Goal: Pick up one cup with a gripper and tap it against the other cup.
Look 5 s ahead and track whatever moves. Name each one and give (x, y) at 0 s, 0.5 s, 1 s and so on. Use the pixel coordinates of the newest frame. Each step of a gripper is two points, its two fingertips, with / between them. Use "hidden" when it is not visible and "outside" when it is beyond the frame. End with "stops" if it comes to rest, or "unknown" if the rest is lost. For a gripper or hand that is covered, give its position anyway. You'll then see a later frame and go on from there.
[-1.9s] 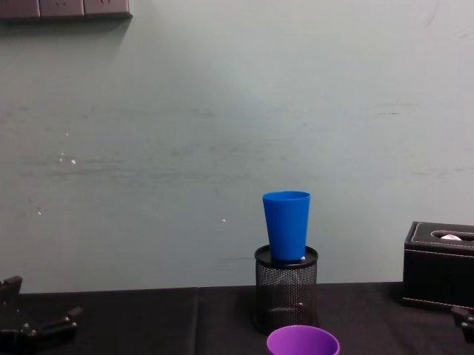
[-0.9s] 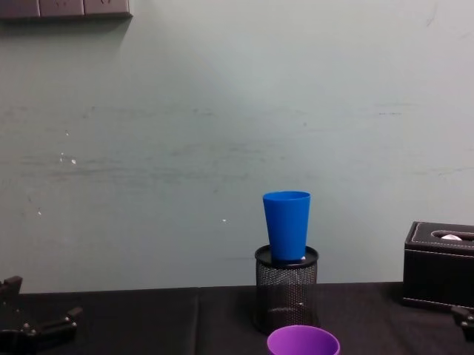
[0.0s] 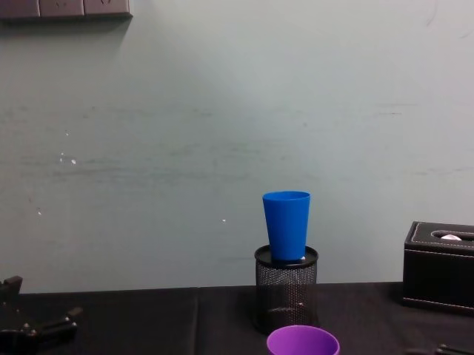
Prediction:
purple plastic cup: (302, 354) (300, 354) (299, 354) (296, 354) (293, 354) (303, 346) (321, 306) (328, 289) (331, 281) stops
robot's right gripper: outside outside/(359, 349) outside/(325, 345) outside/(302, 344) outside/(300, 346) outside/(304, 336) (304, 300)/(329, 275) (309, 274)/(333, 249) stops

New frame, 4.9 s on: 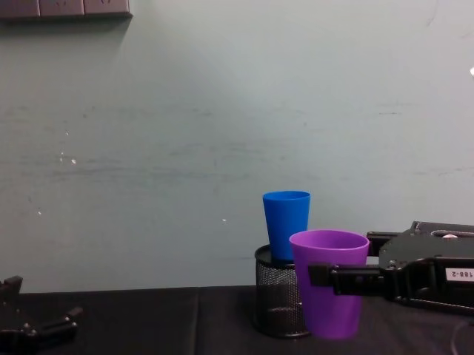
purple plastic cup: (330, 282) (330, 282) (330, 282) (330, 282) (330, 282) (330, 282) (330, 282) (321, 269) (310, 254) (294, 231) (287, 219)
robot's right gripper: (312, 274)/(336, 249) (312, 274)/(336, 249) (312, 274)/(336, 249) (312, 274)/(336, 249) (312, 274)/(336, 249) (312, 274)/(336, 249) (312, 274)/(336, 249) (312, 269)/(336, 245) (294, 246)/(320, 227) (278, 220)/(306, 205) (270, 209)/(298, 196)

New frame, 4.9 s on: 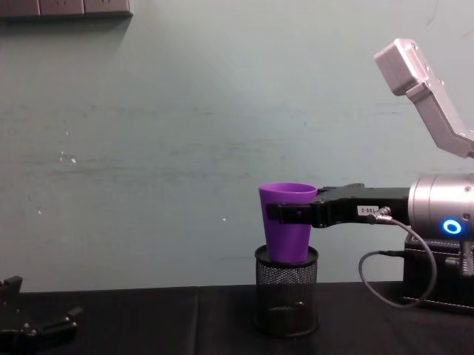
purple plastic cup: (287, 221) (285, 211) (285, 209) (284, 206) stops
robot's right gripper: (270, 212)/(299, 198) (268, 202)/(296, 189) (267, 198)/(295, 186) stops

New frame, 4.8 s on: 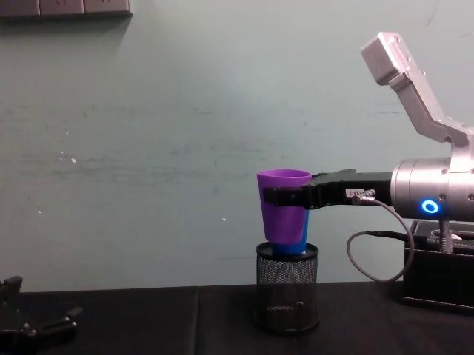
purple plastic cup: (284, 206) (280, 204) (286, 209) (296, 227) (302, 256) (305, 274) (307, 285) stops
robot's right gripper: (267, 195)/(295, 183) (264, 193)/(292, 181) (265, 195)/(293, 182) (281, 209)/(306, 192) (283, 247)/(307, 222) (289, 274)/(313, 247) stops

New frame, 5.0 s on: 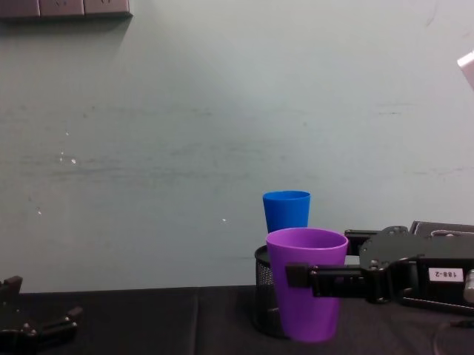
purple plastic cup: (307, 283) (307, 283) (308, 285) (313, 295) (326, 326) (332, 351) (331, 354) (333, 354) stops
robot's right gripper: (289, 275)/(314, 248) (289, 275)/(314, 248) (289, 275)/(314, 248) (289, 275)/(314, 248) (308, 312)/(332, 281) outside/(341, 331) outside/(338, 341) outside/(338, 342) outside/(344, 339) stops

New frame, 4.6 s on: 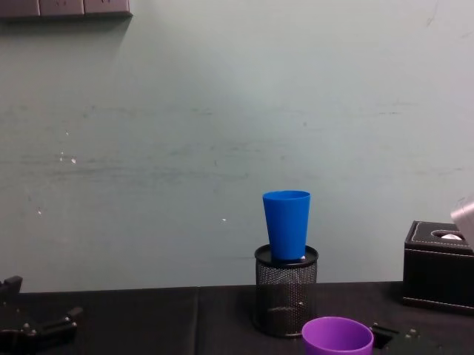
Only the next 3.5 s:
robot's right gripper: outside/(343, 337) outside/(343, 332) (319, 306)/(356, 272) (393, 297)/(448, 267) (396, 308)/(451, 276) stops

